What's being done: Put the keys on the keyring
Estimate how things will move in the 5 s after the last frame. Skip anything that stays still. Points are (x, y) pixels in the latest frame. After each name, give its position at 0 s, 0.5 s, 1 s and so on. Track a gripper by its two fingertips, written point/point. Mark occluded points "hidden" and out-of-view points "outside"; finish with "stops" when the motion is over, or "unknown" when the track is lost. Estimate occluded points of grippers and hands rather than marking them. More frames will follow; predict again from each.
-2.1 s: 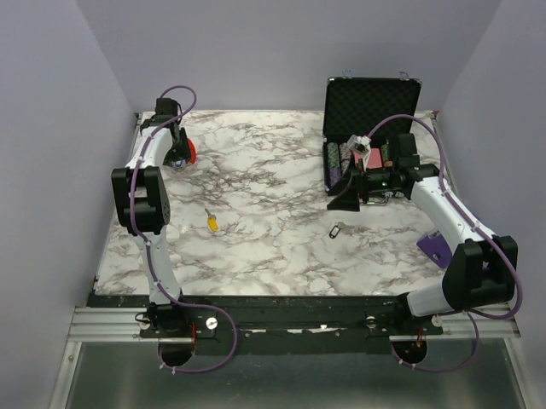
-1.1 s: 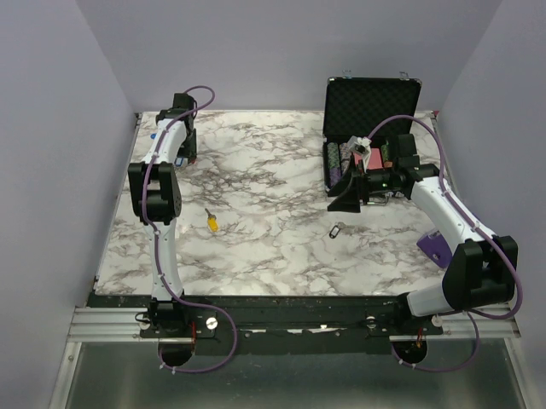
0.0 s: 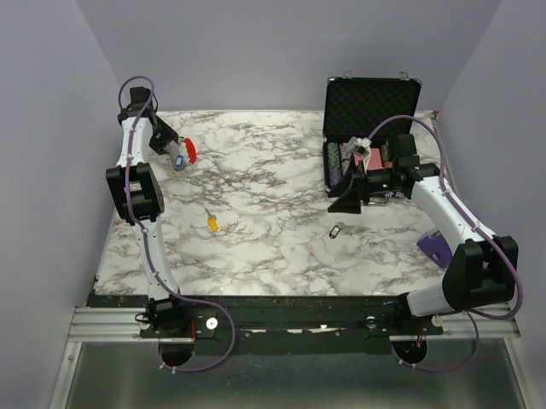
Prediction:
key with blue tag: (178, 161) (178, 161) (178, 161) (181, 167) (183, 170) (186, 173) stops
robot's left gripper: (168, 152)/(175, 143) (169, 167)/(176, 155) (171, 168)/(173, 161) (172, 172)/(174, 163) (175, 172)/(176, 169) (177, 169)/(177, 169) (173, 171)/(177, 163) (174, 166)/(178, 160) (183, 170)/(188, 163) (182, 175)/(187, 169) (180, 170)/(185, 164)

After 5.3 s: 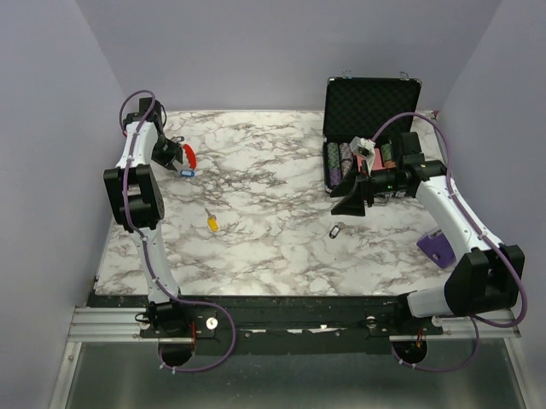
robot's left gripper: (175, 170)/(179, 163) (180, 177)/(183, 170) (181, 178)/(185, 171) (181, 171)/(183, 167) (163, 144)/(169, 136) (169, 165)/(174, 156) (173, 165)/(173, 165) (172, 145)/(178, 138) (152, 144)/(174, 148) (167, 154)/(183, 158) (177, 156)/(184, 157)

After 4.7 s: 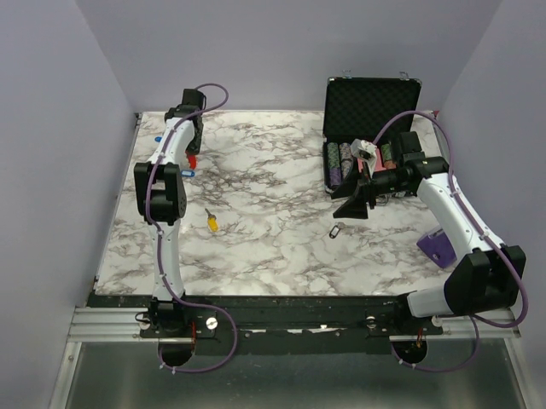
robot's left gripper: (172, 152)/(186, 155) (176, 157)/(187, 159) (176, 165)/(191, 169) (145, 191)/(156, 190) (144, 191)/(163, 186) (160, 176)/(175, 163) (167, 158)/(172, 149) (169, 158)/(173, 149) (167, 158)/(173, 148) (163, 160)/(169, 150) (168, 169)/(173, 158)
robot's right gripper: (333, 214)/(331, 197) (333, 215)/(331, 198) (331, 217)/(328, 200) (325, 223)/(320, 205) (282, 214)/(281, 196) (218, 180)/(228, 175) (207, 161)/(207, 161) (202, 160)/(202, 160) stops

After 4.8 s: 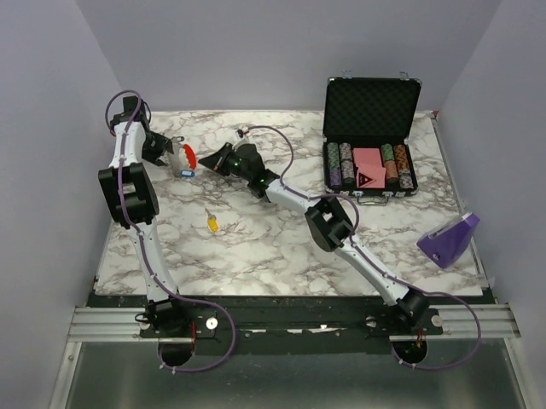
robot's left gripper: (165, 164)/(171, 154) (168, 169)/(173, 158) (174, 165)/(176, 161) (176, 167)/(180, 163) (184, 165)/(188, 161) (183, 168)/(192, 163) (167, 166)/(181, 156) (169, 167)/(180, 159) (180, 165)/(191, 160) (186, 166)/(187, 166) (139, 108)/(166, 95)
robot's right gripper: (200, 162)/(200, 162) (204, 159)/(204, 160) (206, 149)/(206, 150) (203, 140)/(203, 141) (212, 136)/(212, 136) (226, 150)/(223, 149) (240, 149)/(236, 148) (241, 152)/(238, 152) (242, 153)/(238, 154) (246, 161)/(242, 161) (287, 146)/(277, 142)

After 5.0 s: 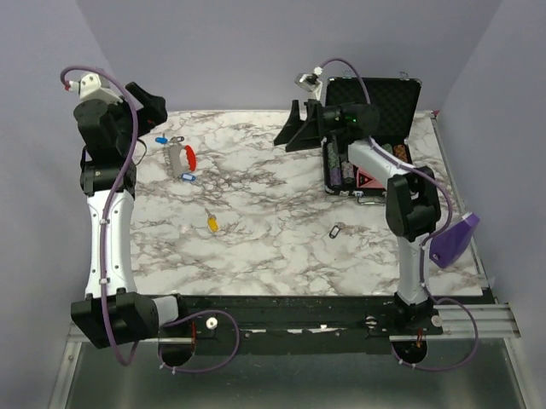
purple wedge-shaped case: (447, 241) (447, 241) (447, 241) (447, 241) (446, 242) (439, 239) (406, 218) (319, 192) (257, 171) (203, 154) (198, 168)
robot's left gripper: (139, 111)/(165, 99) (169, 139)/(197, 138) (180, 181)/(208, 187) (188, 196)/(214, 204) (188, 197)/(215, 205) (203, 202)/(226, 215) (218, 206)/(237, 224) (210, 205)/(232, 221) (177, 200)/(207, 208) (166, 200)/(197, 204) (168, 199)/(199, 203)
robot's right gripper: (284, 148)/(273, 143) (262, 103)/(279, 83) (426, 178)/(458, 160) (458, 225)/(485, 209) (448, 239)/(465, 225) (448, 236)/(461, 225) (420, 202)/(432, 186) (310, 186)/(314, 172) (241, 155)/(248, 143) (206, 143)/(214, 137) (197, 155)/(204, 149)

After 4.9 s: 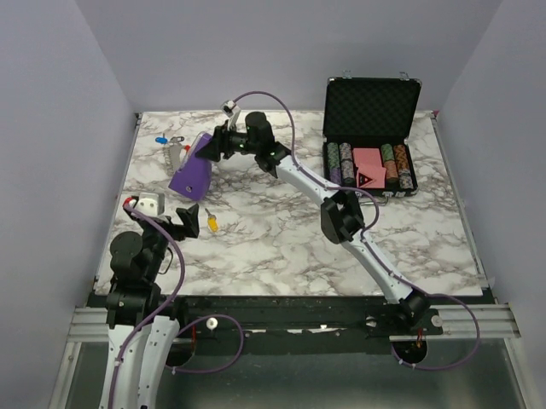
purple wedge-shaped case: (194, 169) (215, 168) (228, 183) (228, 183) (228, 183) (217, 176) (187, 153) (168, 139) stops
robot's left gripper: (165, 200)/(197, 203) (173, 195)/(203, 199) (193, 191)/(219, 197) (205, 183)/(232, 187) (209, 166)/(232, 166) (212, 167)/(229, 168) (173, 127)/(192, 128) (168, 119)/(185, 124) (178, 115)/(194, 122) (181, 120)/(196, 128) (184, 127)/(199, 134)
robot's right gripper: (197, 153)/(204, 148) (208, 157)/(214, 146) (219, 174)/(221, 155) (283, 184)/(287, 167) (302, 211)/(303, 192) (303, 213)/(303, 194) (305, 216)/(303, 197) (306, 217)/(303, 199) stops

